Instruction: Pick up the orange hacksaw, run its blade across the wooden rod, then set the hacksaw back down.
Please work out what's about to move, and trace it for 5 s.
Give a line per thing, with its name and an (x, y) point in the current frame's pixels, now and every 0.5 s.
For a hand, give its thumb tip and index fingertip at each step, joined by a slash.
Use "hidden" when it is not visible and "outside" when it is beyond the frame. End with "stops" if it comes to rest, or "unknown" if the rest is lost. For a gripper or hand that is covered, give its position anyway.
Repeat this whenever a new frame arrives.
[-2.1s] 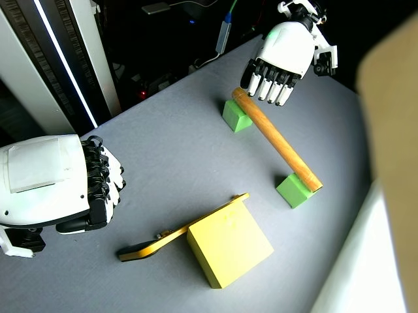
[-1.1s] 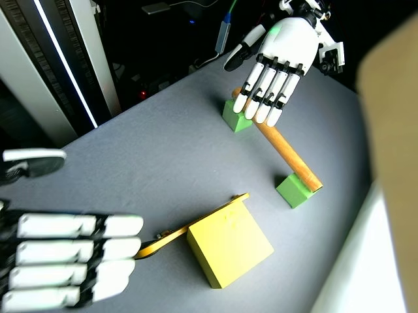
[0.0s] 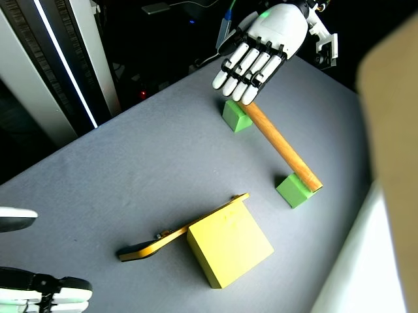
left robot hand: (38, 215)/(92, 291) (34, 216)/(98, 269) (27, 228)/(96, 270) (36, 239)/(102, 284) (52, 246)/(112, 293) (71, 248)/(128, 297) (96, 240)/(153, 284) (118, 232)/(172, 275) (125, 229)/(178, 274) (129, 226)/(182, 267) (141, 224)/(191, 264)
right robot hand: (219, 53)/(215, 88) (225, 50)/(220, 84) (227, 46)/(224, 82) (235, 49)/(242, 86) (247, 61)/(271, 100) (259, 72)/(300, 106) (265, 72)/(312, 103) (257, 58)/(294, 94) (244, 49)/(272, 90) (238, 46)/(263, 88) (234, 40)/(254, 82)

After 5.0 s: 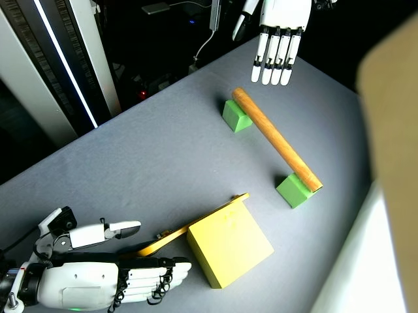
orange hacksaw: (179, 230) (179, 230) (179, 230) (179, 229) (176, 225) (167, 214) (180, 200) (198, 188) (212, 175) (219, 160) (226, 146)
left robot hand: (141, 224)/(191, 264) (150, 220)/(199, 259) (151, 219)/(200, 259) (153, 219)/(201, 259) (150, 223)/(188, 241) (148, 218)/(170, 221) (159, 202)/(179, 203) (173, 192)/(194, 192) (184, 180)/(206, 180) (192, 163)/(212, 165) (199, 147)/(218, 149)
right robot hand: (234, 40)/(254, 82) (227, 35)/(249, 78) (224, 32)/(244, 77) (220, 29)/(239, 75) (215, 34)/(235, 81) (215, 45)/(241, 90) (216, 50)/(244, 92) (212, 50)/(239, 93) (211, 51)/(237, 94) (213, 54)/(239, 96) (215, 56)/(241, 97)

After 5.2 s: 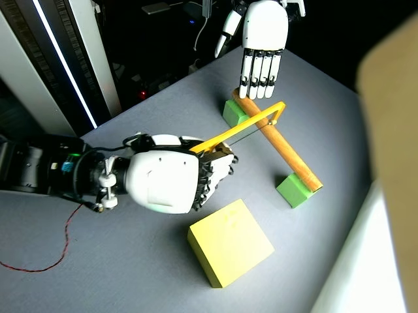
orange hacksaw: (229, 140) (240, 140) (249, 140) (258, 137) (276, 126) (285, 114) (276, 116) (258, 127) (237, 137) (210, 145) (171, 153)
left robot hand: (202, 140)/(221, 143) (215, 141)/(233, 143) (224, 142)/(242, 145) (233, 141)/(250, 144) (251, 133)/(269, 135) (261, 122)/(278, 124) (249, 124)/(266, 127) (229, 132)/(245, 136) (209, 142)/(224, 145) (183, 148)/(205, 155) (144, 155)/(174, 165)

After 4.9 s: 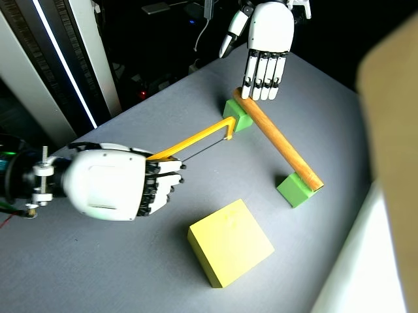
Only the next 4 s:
orange hacksaw: (179, 153) (148, 156) (132, 157) (126, 158) (127, 163) stops
left robot hand: (153, 153)/(182, 164) (124, 161)/(152, 166) (118, 163)/(135, 164) (113, 162)/(129, 165) (113, 159)/(135, 177) (116, 145)/(154, 204) (111, 141)/(148, 218) (95, 150)/(126, 218) (81, 162)/(98, 205)
right robot hand: (220, 57)/(245, 98) (230, 59)/(256, 100) (223, 54)/(246, 97) (214, 48)/(229, 91) (204, 40)/(211, 82) (201, 38)/(206, 79) (198, 38)/(200, 77) (198, 40)/(196, 75) (204, 44)/(199, 76)

